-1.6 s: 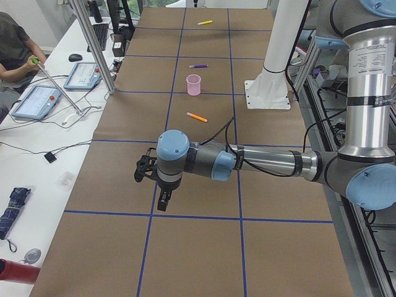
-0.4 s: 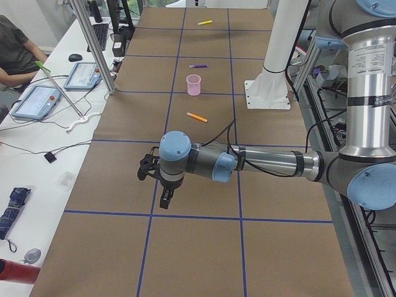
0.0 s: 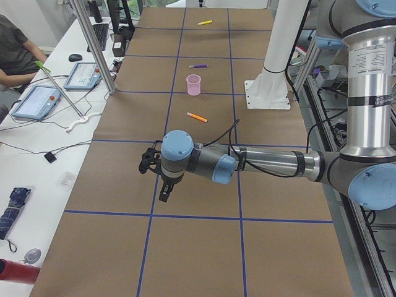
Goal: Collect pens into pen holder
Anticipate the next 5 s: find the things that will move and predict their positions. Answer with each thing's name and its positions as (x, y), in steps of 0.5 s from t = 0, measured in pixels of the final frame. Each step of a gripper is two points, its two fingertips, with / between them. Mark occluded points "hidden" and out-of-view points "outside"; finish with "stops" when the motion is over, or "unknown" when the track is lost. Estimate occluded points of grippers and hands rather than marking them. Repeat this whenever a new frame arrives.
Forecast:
robot's left gripper: (165, 197)/(174, 176) (166, 191)/(176, 172) (167, 182)/(175, 164) (167, 179)/(175, 161) stops
robot's right gripper: (201, 8)/(202, 3) (204, 11)/(204, 9) (204, 13)/(204, 11) (203, 17)/(201, 13) (204, 22)/(201, 18) (206, 23)/(203, 20) (206, 24)/(204, 21) stops

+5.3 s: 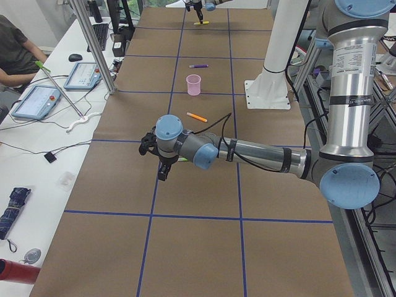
yellow pen: (201, 23) (194, 19) (188, 20) (186, 34) (184, 48) (185, 61) (189, 74) (193, 83) stops
robot's left gripper: (165, 177)/(173, 160) (162, 173)/(171, 156) (162, 157)/(169, 140) (165, 156)/(170, 140) (165, 156)/(170, 139) (165, 155)/(169, 139) (165, 155)/(169, 139) (165, 156)/(169, 140) (164, 165)/(167, 149) (175, 164)/(177, 149) (184, 157)/(185, 144)
robot's right gripper: (202, 24)/(201, 23) (195, 22)/(195, 21) (187, 19)/(186, 18) (178, 29)/(179, 29) (181, 51)/(181, 51) (184, 62)/(184, 62) (188, 70)/(189, 69) (190, 71)/(192, 70) (189, 61)/(191, 60) (183, 47)/(184, 45) (180, 37)/(181, 34)

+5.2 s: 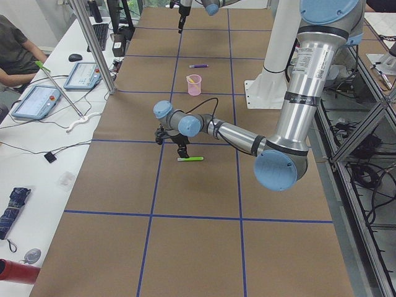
green pen: (191, 159) (191, 159) (191, 159) (191, 159) (191, 159) (189, 154) (186, 147) (185, 130) (188, 99) (190, 72) (190, 70)
robot's left gripper: (187, 158)/(188, 145) (194, 161)/(195, 150) (194, 162)/(195, 153) (193, 163)/(193, 155) (192, 163)/(192, 155) (191, 163)/(191, 157) (188, 158)/(188, 155) (181, 129)/(181, 127) (184, 93)/(185, 91) (190, 74)/(191, 72) (188, 70)/(189, 68)

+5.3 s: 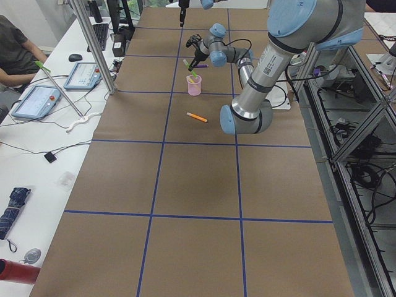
purple pen: (199, 66) hidden hidden hidden hidden (199, 66) (199, 66) (199, 66) (198, 64) (197, 62) (195, 59)
robot's left gripper: (189, 71)/(191, 69) (188, 70)/(191, 67) (176, 77)/(182, 68) (162, 100)/(168, 89) (159, 104)/(165, 94) stops
robot's right gripper: (182, 28)/(183, 25) (182, 28)/(183, 26) (183, 39)/(184, 35) (186, 51)/(188, 46) (193, 57)/(193, 52) (194, 63)/(193, 57) (195, 66)/(194, 60) (198, 69)/(196, 63) (198, 69)/(198, 65) (197, 67)/(197, 65) (192, 59)/(192, 57)

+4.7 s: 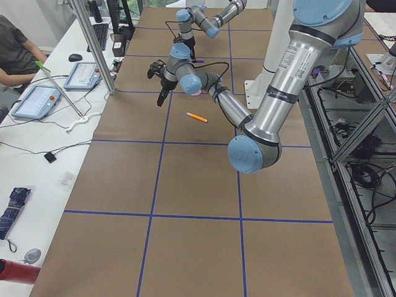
purple pen: (196, 61) (193, 57) (191, 54) hidden hidden hidden hidden hidden hidden hidden hidden
robot's left gripper: (159, 106)/(165, 95) (157, 106)/(164, 95) (160, 108)/(166, 98) (160, 111)/(166, 100) (160, 112)/(166, 101) (168, 113)/(173, 103) (183, 105)/(190, 97) (188, 114)/(196, 109) (192, 117)/(200, 112) (192, 116)/(199, 111) (191, 119)/(197, 114)
robot's right gripper: (195, 63)/(195, 62) (190, 55)/(190, 54) (191, 58)/(191, 57) (193, 67)/(193, 66) (191, 70)/(192, 69) (191, 68)/(193, 62) (184, 53)/(186, 47) (182, 39)/(183, 33) (183, 33)/(183, 27) stops

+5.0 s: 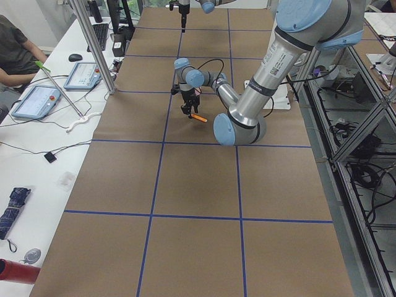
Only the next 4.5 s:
orange pen: (197, 117) (197, 117) (197, 117) (197, 117) (195, 106) (192, 93) (190, 80) (190, 76) (191, 72) (192, 75)
robot's left gripper: (191, 119)/(197, 114) (192, 119)/(197, 114) (193, 119)/(197, 115) (193, 119)/(197, 116) (194, 119)/(196, 117) (192, 110)/(194, 109) (188, 81)/(189, 79) (186, 69)/(188, 68) (189, 71)/(190, 69) (189, 72)/(191, 69)

